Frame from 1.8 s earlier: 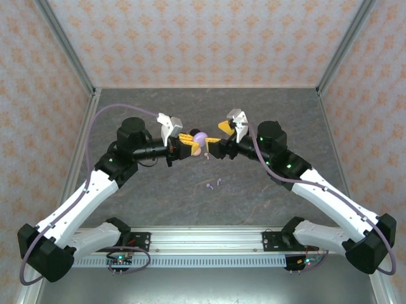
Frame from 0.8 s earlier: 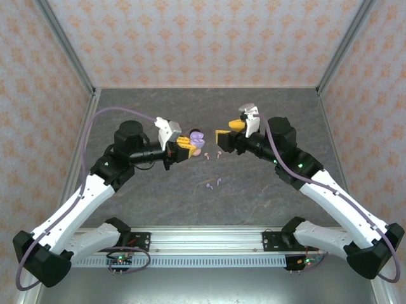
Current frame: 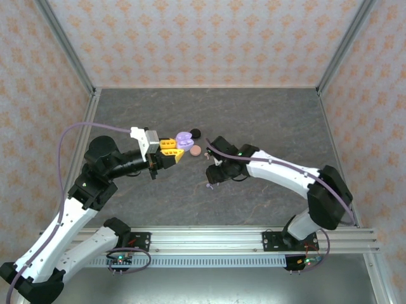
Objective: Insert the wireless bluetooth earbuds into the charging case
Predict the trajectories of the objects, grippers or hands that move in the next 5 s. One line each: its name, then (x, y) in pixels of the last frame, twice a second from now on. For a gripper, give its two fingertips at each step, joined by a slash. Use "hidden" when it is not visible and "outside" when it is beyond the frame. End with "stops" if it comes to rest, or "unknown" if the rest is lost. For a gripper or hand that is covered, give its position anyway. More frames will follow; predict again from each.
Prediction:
purple charging case: (184, 141) (184, 141) (184, 141) (184, 141) (184, 141) (183, 141) (185, 139) (190, 137) stops
purple earbud: (209, 186) (209, 186) (209, 186) (210, 186) (210, 186) hidden hidden (195, 134) (191, 135) stops
robot's left gripper: (182, 146)/(183, 149) (182, 146)/(183, 149) (182, 146)/(183, 149) (182, 146)/(183, 149) (182, 146)/(183, 149) (181, 146)/(183, 149) (184, 143)/(185, 145) (189, 142)/(190, 144) stops
robot's right gripper: (212, 177)/(221, 174) (205, 184)/(212, 181) (205, 186)/(211, 183) (207, 188)/(212, 185) (207, 187)/(211, 185) (205, 168)/(208, 168) (208, 138)/(210, 138) (199, 132)/(200, 131) (191, 133)/(193, 133) (191, 134)/(192, 133) (189, 137)/(194, 134)

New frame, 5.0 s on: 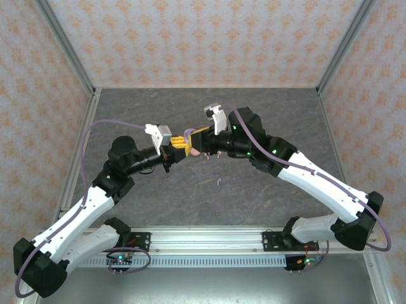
purple earbud: (219, 181) (219, 181) (219, 181) (219, 181) (219, 181) (219, 181) (219, 181) (218, 181) hidden hidden (199, 134)
robot's right gripper: (189, 137)/(194, 134) (195, 133)/(205, 128) (224, 134)/(237, 132) (224, 160)/(238, 160) (218, 174)/(228, 175) (217, 178)/(223, 179) (218, 178)/(221, 179) (218, 173)/(220, 173) (220, 143)/(222, 143) (212, 130)/(214, 128) (202, 132)/(203, 130)

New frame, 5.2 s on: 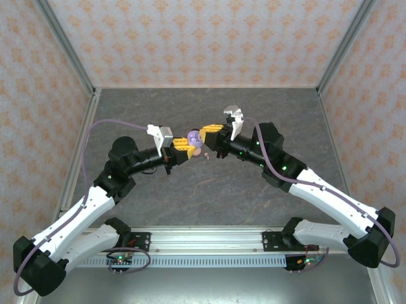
robot's right gripper: (202, 131)/(204, 129) (200, 132)/(202, 130) (201, 135)/(203, 133) (198, 136)/(202, 133) (198, 133)/(207, 125) (204, 133)/(216, 127) (201, 135)/(213, 130) (204, 132)/(216, 127) (199, 135)/(210, 128) (194, 141)/(201, 136) (200, 141)/(204, 133)

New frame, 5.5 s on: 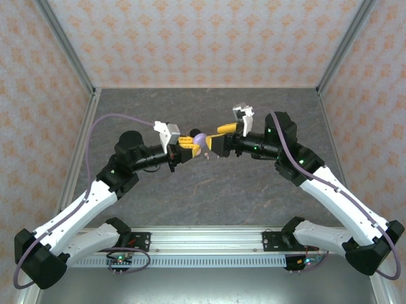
purple charging case: (200, 141) (194, 138) (189, 152) (188, 164) (188, 167) (187, 168) stops
robot's left gripper: (197, 143)/(198, 145) (190, 139)/(192, 140) (187, 152)/(189, 152) (188, 168)/(189, 168) (185, 170)/(190, 169) (173, 159)/(186, 158) (142, 139)/(162, 137) (135, 145)/(156, 143) stops
robot's right gripper: (207, 138)/(218, 130) (240, 125)/(261, 126) (247, 130)/(266, 138) (247, 130)/(266, 138) (246, 131)/(265, 139) (237, 139)/(254, 142) (197, 147)/(212, 140) (188, 153)/(199, 142) (186, 154)/(196, 144) (189, 158)/(199, 149) (189, 162)/(199, 153)

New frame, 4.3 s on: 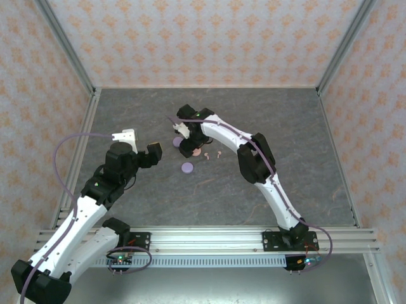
pink charging case: (195, 151) (195, 153) hidden hidden (193, 155) (193, 155) hidden (197, 136) stops
robot's left gripper: (134, 146)/(156, 144) (134, 147)/(156, 145) (134, 147)/(156, 145) (134, 147)/(156, 145) (134, 147)/(157, 145) (134, 147)/(157, 145) (134, 147)/(157, 145) (143, 141)/(164, 141) (172, 129)/(185, 131) (189, 135)/(196, 137) (193, 135)/(198, 136)
robot's right gripper: (187, 154)/(196, 145) (190, 161)/(199, 152) (190, 164)/(200, 156) (191, 161)/(201, 151) (191, 159)/(199, 146) (192, 162)/(198, 150) (193, 160)/(197, 152) (197, 140)/(203, 133) stops

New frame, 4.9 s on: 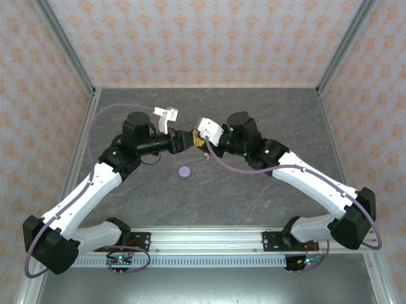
pink charging case: (200, 136) (199, 135) (198, 135) (196, 140) (194, 146) (195, 146) (196, 146) (195, 148) (193, 151) (192, 154) (192, 154)
robot's left gripper: (192, 135)/(198, 136) (195, 136)/(199, 137) (195, 137)/(198, 138) (193, 141)/(195, 143) (190, 148)/(192, 150) (193, 149)/(194, 151) (194, 150)/(195, 152) (192, 151)/(193, 153) (188, 156)/(189, 158) stops
robot's right gripper: (198, 140)/(202, 131) (197, 139)/(201, 129) (196, 141)/(202, 130) (197, 152)/(206, 132) (206, 147)/(216, 131) (201, 143)/(210, 129) (197, 137)/(207, 124) (214, 126)/(227, 116) (214, 149)/(225, 147) (203, 151)/(211, 149) (204, 154)/(210, 152)

